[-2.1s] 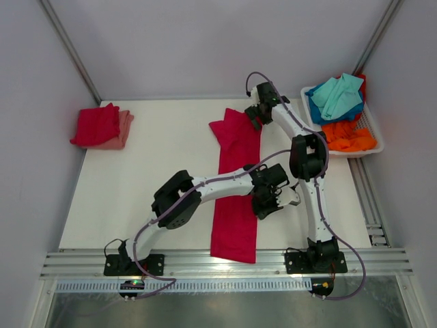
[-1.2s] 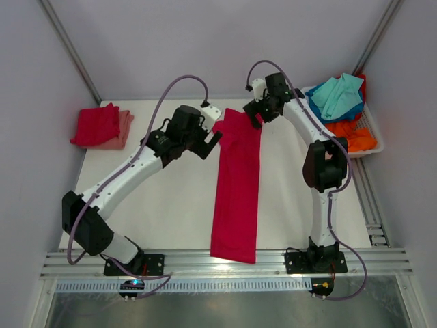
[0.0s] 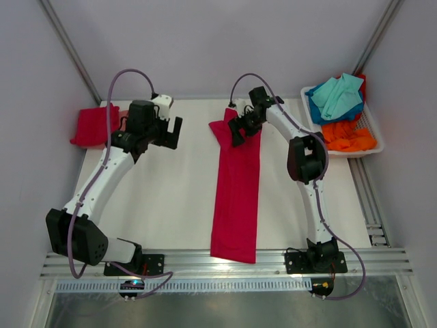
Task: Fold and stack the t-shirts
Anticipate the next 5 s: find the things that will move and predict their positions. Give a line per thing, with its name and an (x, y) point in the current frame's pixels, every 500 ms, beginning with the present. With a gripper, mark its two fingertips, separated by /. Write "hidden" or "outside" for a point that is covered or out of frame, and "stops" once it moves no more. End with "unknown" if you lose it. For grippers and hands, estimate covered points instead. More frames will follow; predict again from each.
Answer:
robot's left gripper: (154, 131)/(178, 138) (155, 135)/(178, 142) (156, 137)/(179, 144) (157, 139)/(179, 146) (158, 141)/(180, 148) (161, 143)/(183, 149) (162, 143)/(183, 149) (163, 144)/(184, 150) (165, 145)/(185, 152) stops
robot's right gripper: (233, 146)/(244, 137) (228, 144)/(239, 136) (226, 146)/(236, 139) (225, 145)/(234, 138) (229, 142)/(229, 142) (230, 147)/(234, 144) (225, 143)/(234, 137) (228, 144)/(230, 143) (232, 147)/(233, 147) (237, 148)/(237, 148) (239, 152)/(245, 148)

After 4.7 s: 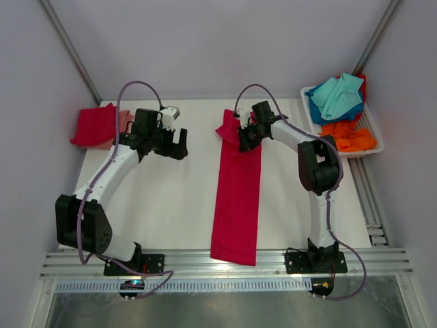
robot's right gripper: (240, 151)/(240, 150) (234, 149)/(246, 140) (222, 132)/(233, 123) (221, 141)/(231, 133) (221, 144)/(232, 136) (224, 142)/(228, 139) (227, 140)/(227, 140) (231, 125)/(231, 125) (253, 123)/(253, 123) (256, 127)/(256, 127) (248, 128)/(265, 124)

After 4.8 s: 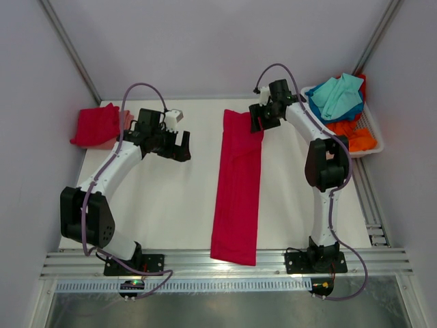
robot's left gripper: (171, 152)/(190, 157) (171, 152)/(191, 158) (171, 152)/(191, 158) (172, 152)/(191, 158) (172, 152)/(191, 158) (172, 152)/(191, 158) (172, 152)/(191, 158) (172, 153)/(191, 158) (172, 153)/(191, 158) (173, 153)/(192, 159) (188, 150)/(203, 160)
robot's right gripper: (251, 132)/(263, 129) (248, 131)/(265, 126) (251, 147)/(266, 142) (250, 154)/(264, 149) (248, 158)/(262, 154) (246, 152)/(260, 147) (249, 149)/(249, 149) (242, 138)/(242, 138) (244, 151)/(244, 151) (251, 161)/(264, 158) (249, 137)/(263, 131)

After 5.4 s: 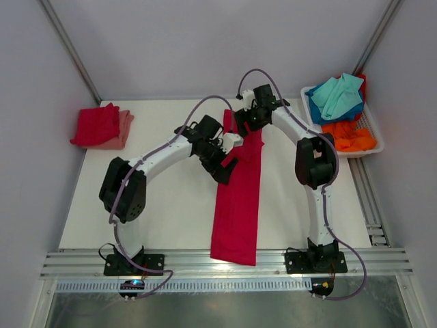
robot's left gripper: (216, 170)/(228, 184) (233, 185)/(242, 203) (240, 198)/(246, 216) (237, 202)/(243, 220) (232, 200)/(238, 219) (196, 130)/(215, 146) (143, 137)/(166, 139) (132, 145)/(152, 141) (135, 140)/(155, 139) (138, 141)/(157, 140) (141, 142)/(159, 140)
robot's right gripper: (240, 135)/(253, 128) (248, 133)/(263, 126) (247, 134)/(263, 126) (248, 135)/(264, 127) (248, 137)/(264, 129) (256, 118)/(275, 110) (263, 161)/(278, 157) (262, 147)/(278, 143) (253, 144)/(266, 141) (250, 145)/(262, 143) (250, 148)/(262, 146)

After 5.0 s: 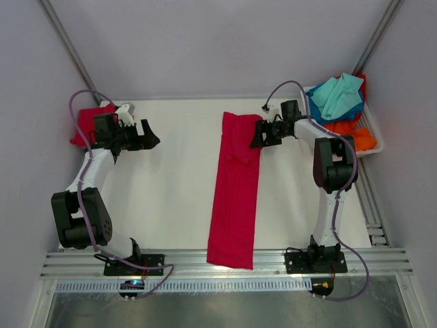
robot's left gripper: (141, 142)/(159, 141) (143, 142)/(161, 141) (144, 144)/(161, 142) (144, 144)/(161, 143) (145, 145)/(163, 143) (152, 146)/(169, 148) (168, 149)/(181, 157) (202, 179)/(205, 203) (224, 209)/(219, 234) (230, 230)/(223, 257) (227, 233)/(224, 260)
robot's right gripper: (250, 147)/(262, 146) (252, 148)/(261, 147) (256, 143)/(256, 143) (253, 128)/(253, 128) (251, 138)/(259, 138) (249, 144)/(263, 138) (265, 125)/(285, 116) (276, 163)/(295, 149) (277, 164)/(296, 152) (279, 166)/(298, 154) (280, 166)/(300, 155)

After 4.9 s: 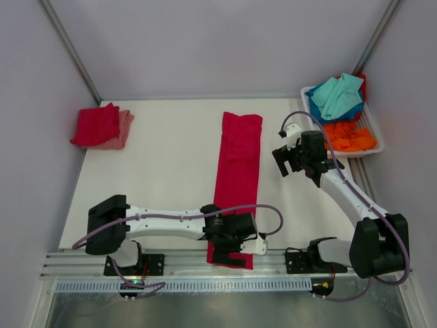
robot's left gripper: (228, 233)/(224, 260) (227, 232)/(222, 259) (221, 243)/(211, 270) (224, 248)/(212, 274) (227, 246)/(218, 273) (226, 248)/(219, 274) (226, 248)/(219, 274) (227, 244)/(221, 270) (228, 240)/(223, 266) stops

